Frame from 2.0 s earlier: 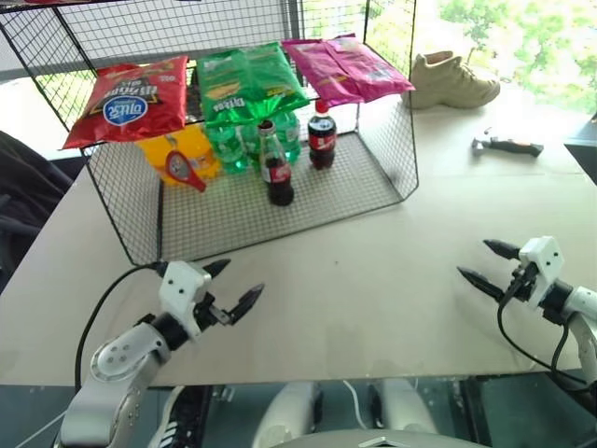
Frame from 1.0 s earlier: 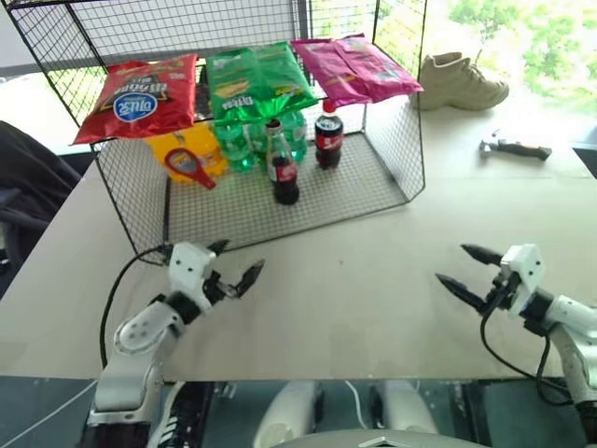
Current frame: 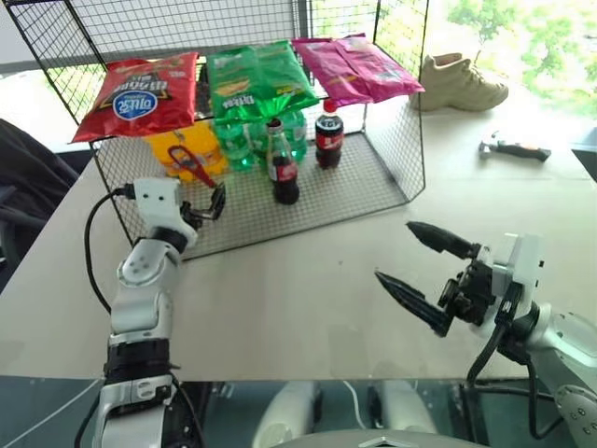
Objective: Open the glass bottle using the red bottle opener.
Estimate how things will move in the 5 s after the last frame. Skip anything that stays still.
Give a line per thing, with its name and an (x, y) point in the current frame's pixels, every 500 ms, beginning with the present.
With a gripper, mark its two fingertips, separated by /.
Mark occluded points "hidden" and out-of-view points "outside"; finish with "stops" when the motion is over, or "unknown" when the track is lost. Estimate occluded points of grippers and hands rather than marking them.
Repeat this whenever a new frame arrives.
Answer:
red bottle opener: (191, 165) (190, 164) (190, 164) (189, 164) (189, 164) (187, 163) (195, 161) (208, 158) (203, 156) (199, 156) (196, 160)
left gripper: (174, 179)/(223, 183) (172, 162)/(222, 165) (175, 159)/(212, 161) (178, 156)/(202, 158) (178, 152)/(201, 152) (181, 147)/(195, 147) (189, 144)/(198, 143) (199, 144)/(204, 138) (192, 141)/(197, 135) stops

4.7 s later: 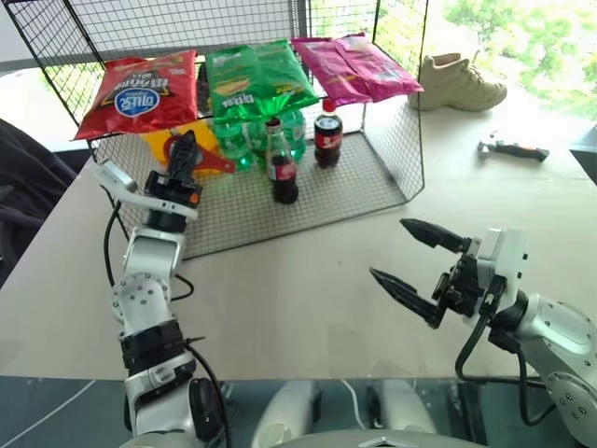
red bottle opener: (198, 156) (195, 162) (192, 164) (192, 160) (224, 165) (295, 179) (342, 195) (350, 207) (382, 211) (409, 192) (413, 178)
left gripper: (188, 136)/(191, 130) (189, 144)/(194, 138) (187, 147)/(192, 141) (186, 145)/(190, 138) (221, 148)/(226, 144) (299, 160)/(307, 158) (353, 178)/(362, 178) (361, 193)/(372, 194) (343, 193)/(359, 200) (304, 170)/(334, 189) (283, 156)/(319, 176)
right gripper: (400, 220)/(369, 269) (400, 220)/(369, 268) (400, 219)/(369, 267) (399, 219)/(369, 267) (397, 219)/(367, 267) (382, 226)/(357, 267) (357, 234)/(343, 257) (351, 237)/(343, 245) (380, 238)/(373, 244) (408, 213)/(399, 218) (414, 198)/(403, 202)

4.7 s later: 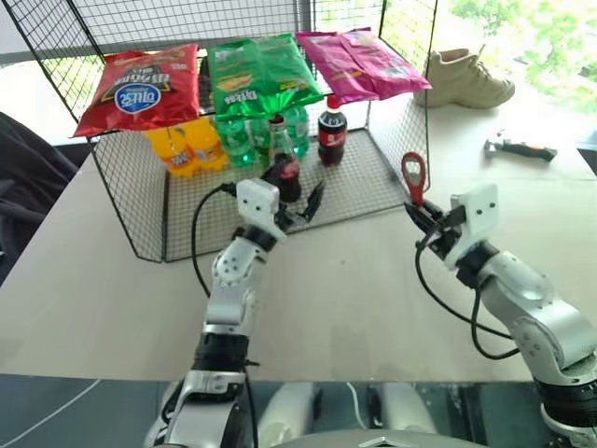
red bottle opener: (414, 179) (412, 178) (411, 176) (413, 170) (471, 152) (490, 148) (483, 160) (476, 164) (470, 167) (437, 179) (403, 191)
glass cola bottle: (285, 161) (284, 161) (284, 160) (284, 161) (345, 206) (364, 229) stops
red metal bottle cap: (277, 119) (279, 119) (281, 119) (281, 120) (345, 164) (370, 188) (374, 195) (374, 196) (374, 196) (371, 195) (368, 195)
left gripper: (286, 157)/(324, 182) (280, 155)/(315, 173) (273, 153)/(306, 163) (269, 153)/(301, 160) (338, 188)/(367, 209) (363, 204)/(390, 232) (368, 192)/(399, 230) (370, 189)/(403, 228) (370, 190)/(403, 226) (369, 193)/(401, 223) (368, 195)/(398, 219)
right gripper: (414, 199)/(404, 203) (414, 197)/(403, 201) (413, 195)/(402, 198) (416, 189)/(405, 191) (473, 170)/(460, 171) (491, 168)/(476, 168) (484, 178)/(470, 178) (478, 182)/(464, 183) (472, 184)/(459, 184) (444, 187)/(433, 191) (417, 190)/(408, 198)

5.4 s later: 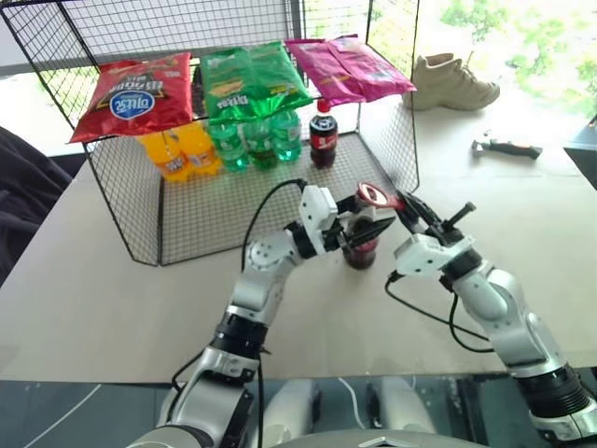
red bottle opener: (382, 197) (377, 196) (385, 194) (389, 193) (396, 194) (400, 192) (421, 173) (437, 158) (414, 186) (398, 193) (396, 198)
glass cola bottle: (363, 231) (361, 231) (365, 231) (369, 231) (373, 231) (378, 231) (380, 229) (381, 229) (376, 229) stops
red metal bottle cap: (366, 194) (361, 192) (371, 193) (374, 193) (380, 194) (385, 193) (392, 192) (397, 190) (386, 192) stops
left gripper: (367, 197)/(396, 217) (364, 195)/(393, 217) (372, 196)/(400, 217) (375, 195)/(403, 217) (380, 196)/(408, 217) (384, 196)/(412, 218) (388, 195)/(415, 217) (391, 194)/(417, 217) (382, 195)/(409, 217) stops
right gripper: (398, 190)/(391, 201) (394, 190)/(387, 200) (403, 182)/(399, 191) (406, 178)/(403, 188) (412, 178)/(410, 188) (416, 173)/(415, 183) (441, 151)/(439, 161) (460, 134)/(456, 144) (432, 174)/(427, 184) (415, 182)/(410, 192) (411, 189)/(406, 199)

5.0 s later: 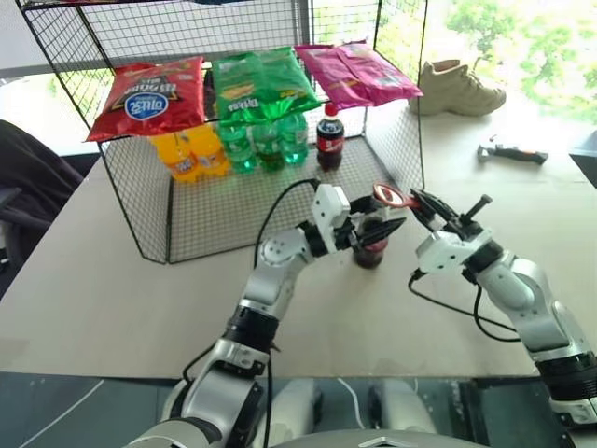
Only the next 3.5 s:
red bottle opener: (396, 198) (395, 197) (405, 185) (415, 174) (424, 164) (426, 189) (428, 214) (429, 233)
red metal bottle cap: (382, 194) (381, 195) (334, 198) (287, 202) (250, 204) stops
left gripper: (379, 196)/(407, 217) (378, 197)/(406, 219) (377, 198)/(407, 225) (377, 200)/(408, 231) (377, 201)/(409, 236) (347, 202)/(377, 238) (318, 203)/(346, 239) (277, 207)/(305, 241)
right gripper: (411, 189)/(406, 199) (412, 182)/(409, 192) (422, 172)/(419, 184) (432, 162)/(428, 175) (442, 154)/(437, 168) (449, 182)/(433, 199) (456, 210)/(429, 231) (468, 247)/(434, 272)

